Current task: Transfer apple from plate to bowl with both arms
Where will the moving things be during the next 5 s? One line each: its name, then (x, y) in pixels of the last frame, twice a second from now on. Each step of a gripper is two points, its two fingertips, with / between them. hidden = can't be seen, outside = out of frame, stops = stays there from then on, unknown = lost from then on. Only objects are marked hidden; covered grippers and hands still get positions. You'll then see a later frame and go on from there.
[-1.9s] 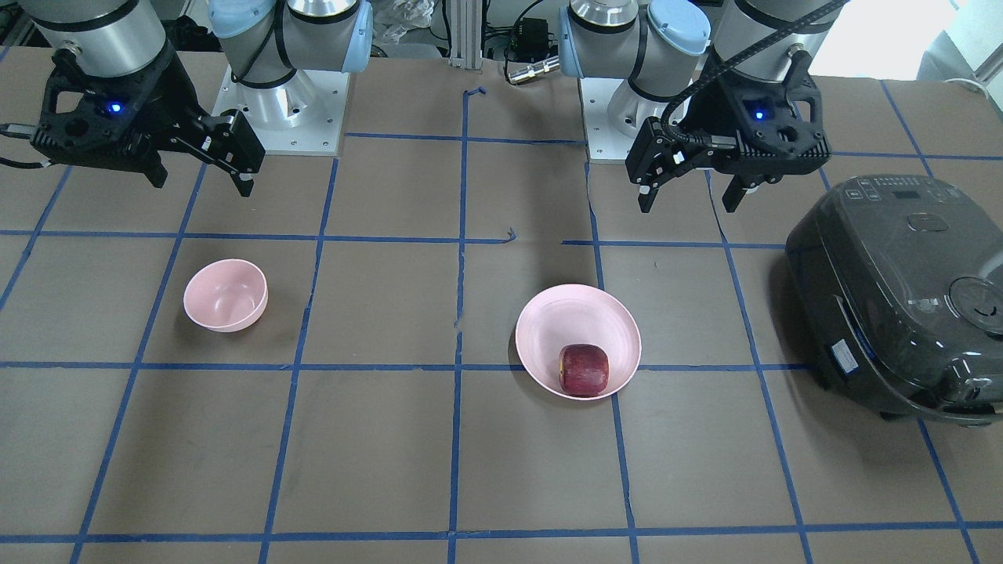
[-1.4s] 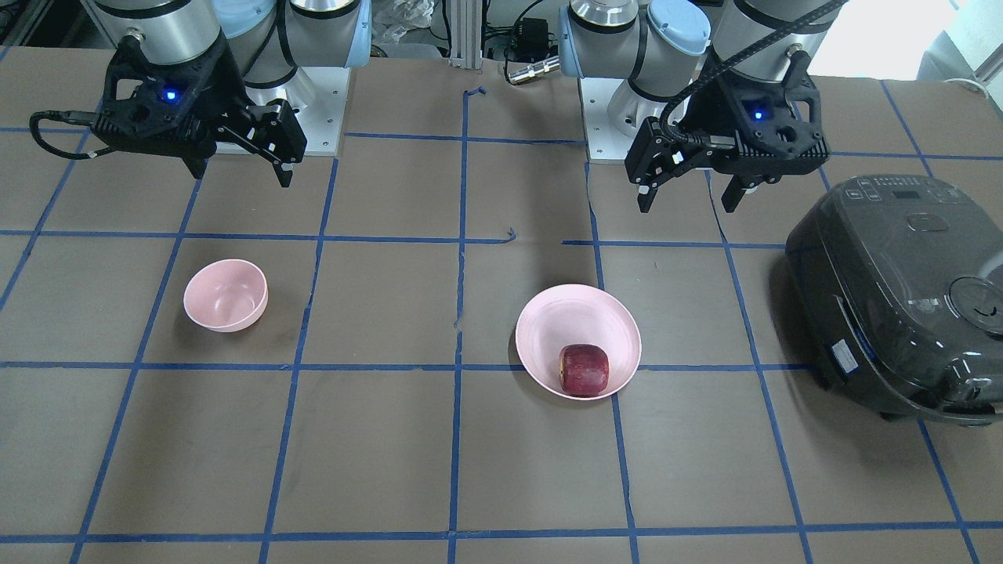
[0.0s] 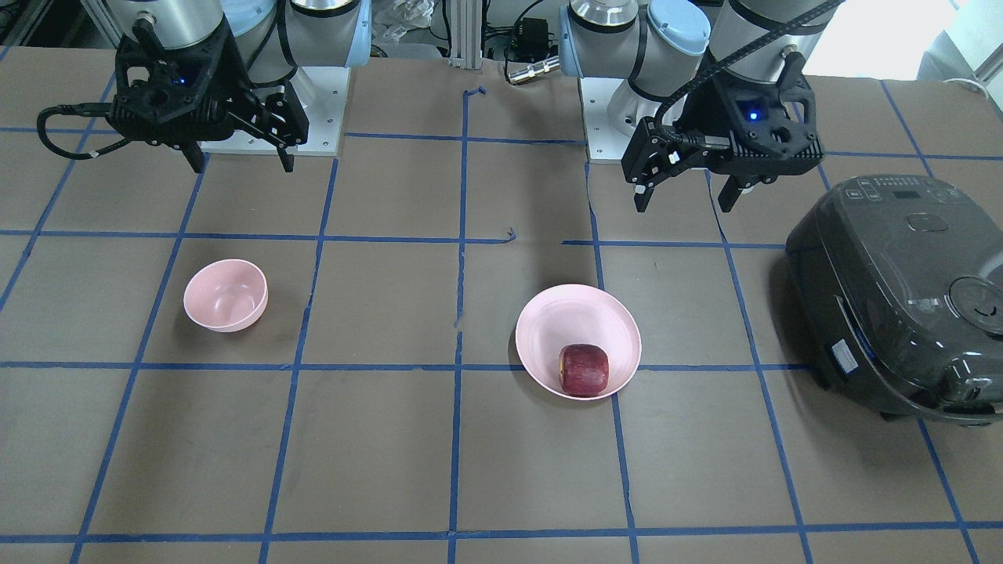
small pink bowl: (226, 295) (226, 295) (226, 295) (226, 295) (226, 295) (226, 295) (226, 295) (227, 292) (229, 288) (236, 286) (296, 293)
robot's left gripper: (718, 207)/(642, 208) (718, 208)/(641, 208) (718, 208)/(642, 209) (717, 208)/(641, 208) (708, 229)/(634, 230) (677, 308)/(610, 307) (649, 359)/(587, 358) (628, 370)/(569, 370) (620, 373)/(563, 374) (612, 373)/(559, 373) (609, 373)/(566, 373)
robot's right gripper: (287, 167)/(206, 168) (287, 166)/(207, 167) (287, 165)/(206, 166) (287, 168)/(207, 168) (248, 196)/(168, 198) (187, 241)/(117, 242) (194, 286)/(133, 295) (215, 299)/(170, 304) (211, 297)/(199, 298) (209, 283)/(207, 283) (281, 290)/(279, 290)

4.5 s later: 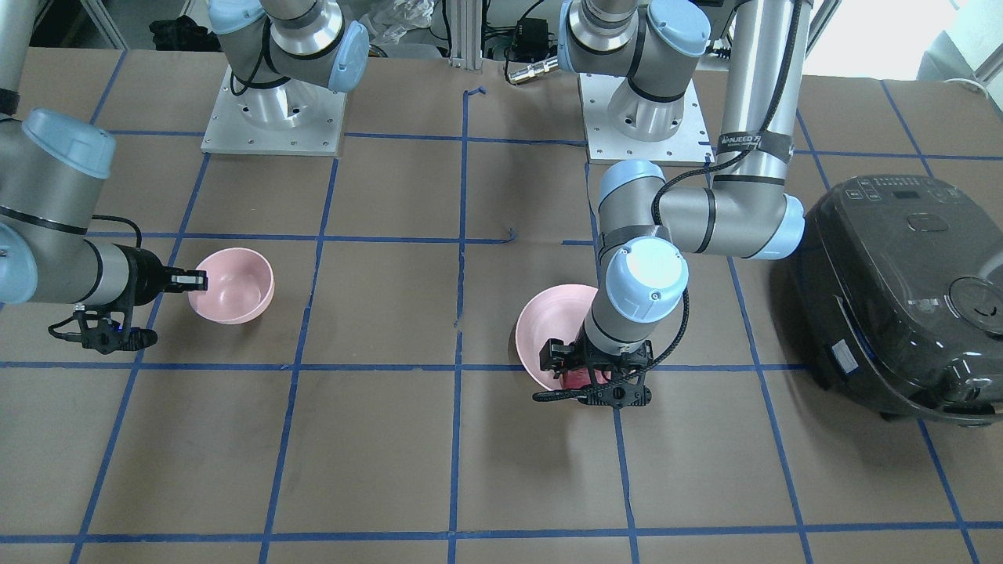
dark red apple: (585, 370) (590, 363) (596, 356) (570, 341) (511, 317) (452, 293) (425, 297) (398, 302) (384, 303) stops
small pink bowl: (230, 285) (290, 293) (350, 300) (381, 304) stops
robot's left gripper: (613, 373)/(559, 373) (608, 373)/(565, 374) (619, 366)/(575, 366) (617, 349)/(570, 349) (565, 328)/(518, 328) (474, 299)/(428, 301) (424, 303)/(380, 308) (412, 305)/(368, 310) (419, 297)/(362, 300) (491, 311)/(432, 312) (611, 306)/(548, 304)
robot's right gripper: (208, 284)/(206, 284) (272, 289)/(270, 289) (347, 301)/(345, 301) (362, 291)/(339, 291) (330, 279)/(271, 279) (271, 238)/(197, 236) (243, 216)/(163, 210) (229, 209)/(146, 200) (253, 195)/(171, 190) (284, 184)/(205, 183) (285, 178)/(205, 178)

